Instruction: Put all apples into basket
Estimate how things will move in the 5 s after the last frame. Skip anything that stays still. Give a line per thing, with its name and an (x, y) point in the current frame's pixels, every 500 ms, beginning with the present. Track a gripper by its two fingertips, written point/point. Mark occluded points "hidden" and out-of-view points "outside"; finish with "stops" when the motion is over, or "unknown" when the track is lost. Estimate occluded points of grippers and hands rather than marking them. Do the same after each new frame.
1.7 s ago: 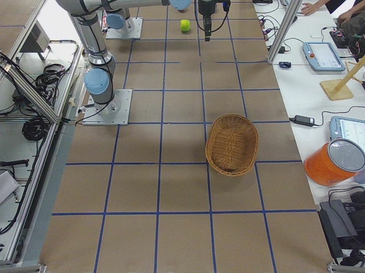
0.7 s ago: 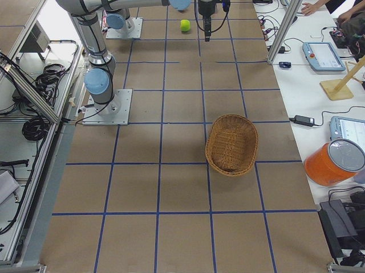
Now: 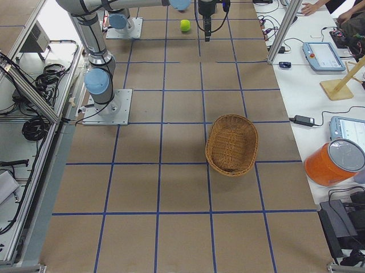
green apple: (185, 26) (185, 26) (185, 26) (185, 26) (187, 26) (196, 31) (198, 40) (199, 51) (200, 59) stops
robot's left gripper: outside (191, 5)/(190, 12) (186, 16)/(186, 23) (184, 22)/(184, 29) (186, 23)/(186, 29) (194, 26)/(197, 32) (195, 45)/(200, 49) (195, 52)/(199, 56) (198, 42)/(203, 47) (198, 11)/(202, 17) outside/(192, 2)
robot's right gripper: (206, 30)/(207, 41) (206, 30)/(207, 41) (206, 30)/(207, 41) (206, 30)/(207, 41) (206, 30)/(207, 41) (206, 30)/(207, 42) (206, 30)/(207, 42) (206, 30)/(207, 42) (206, 31)/(207, 42) (206, 34)/(207, 45) (210, 39)/(211, 49)

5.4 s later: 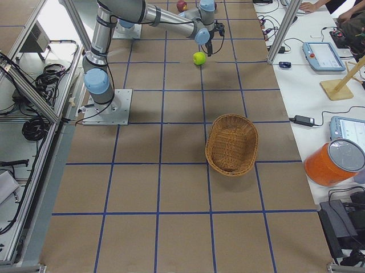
green apple: (199, 59) (199, 59) (200, 59) (212, 69) (223, 81) (225, 105) (227, 130) (228, 153) stops
red-yellow apple: (181, 6) (181, 6) (181, 6) (181, 6) (182, 5) (183, 4) (184, 2) (186, 2) (192, 18) (199, 34) (201, 51)
robot's left gripper: outside outside (186, 2)/(180, 7) (185, 6)/(179, 10) (186, 5)/(180, 9) (187, 4)/(181, 9) (185, 5)/(181, 10) (190, 1)/(188, 5) (196, 9)/(197, 14) (201, 31)/(203, 37) (200, 50)/(202, 55)
robot's right gripper: (207, 46)/(209, 56) (202, 53)/(205, 62) (199, 55)/(202, 64) (209, 51)/(211, 60) (226, 82)/(229, 94) (228, 133)/(232, 147) (228, 143)/(233, 158) (232, 122)/(238, 137) (232, 84)/(238, 98) (224, 60)/(230, 72) (208, 53)/(212, 65)

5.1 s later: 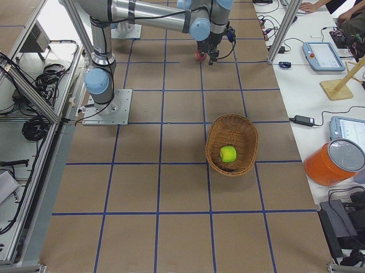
red-yellow apple: (201, 55) (201, 56) (201, 56) (201, 56) (204, 56) (207, 55) (214, 70) (225, 103) (232, 125) (237, 132) (242, 132)
robot's left gripper: (199, 51)/(202, 56) (203, 39)/(207, 44) (209, 13)/(211, 19) outside/(208, 4) outside outside (214, 1)/(205, 3) (217, 3)/(208, 5) (218, 6)/(209, 8) (217, 6)/(210, 8) (210, 7)/(204, 10)
robot's right gripper: (206, 53)/(210, 64) (205, 53)/(208, 65) (203, 47)/(206, 57) (198, 46)/(201, 56) (199, 50)/(201, 60) (202, 53)/(204, 60) (216, 58)/(219, 66) (225, 97)/(231, 106) (230, 125)/(238, 135) (231, 123)/(242, 134) (230, 96)/(242, 104)

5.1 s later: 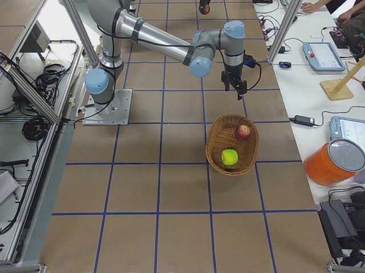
dark red apple: (204, 9) (201, 25) (197, 42) (195, 55) (195, 57) (195, 58) (196, 58) (196, 58) (195, 58) (195, 58) (202, 66)
robot's left gripper: (208, 9)/(203, 12) (204, 22)/(203, 28) (199, 42)/(200, 48) (196, 53)/(198, 59) (197, 44)/(200, 49) (191, 18)/(194, 24) outside/(184, 3) outside outside stops
robot's right gripper: (228, 91)/(240, 100) (223, 81)/(234, 90) (218, 65)/(227, 75) (213, 56)/(219, 66) (210, 55)/(214, 67) (206, 52)/(209, 63) (204, 49)/(204, 60) (202, 48)/(201, 59) (199, 51)/(198, 62) (196, 56)/(196, 65) (201, 56)/(202, 64)

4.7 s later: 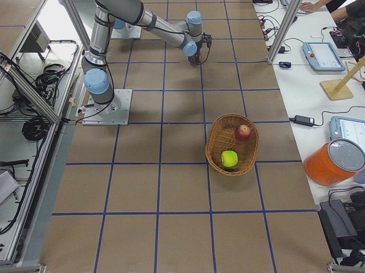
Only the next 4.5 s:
dark red apple: (194, 58) (208, 71) (218, 91) (225, 121) (227, 133) (226, 136) (225, 139) stops
robot's right gripper: (197, 55)/(197, 64) (206, 61)/(208, 69) (223, 89)/(230, 98) (226, 123)/(236, 133) (225, 127)/(236, 139) (229, 98)/(239, 109) (209, 47)/(215, 58) (198, 35)/(203, 45) (203, 32)/(208, 43) (204, 36)/(208, 47)

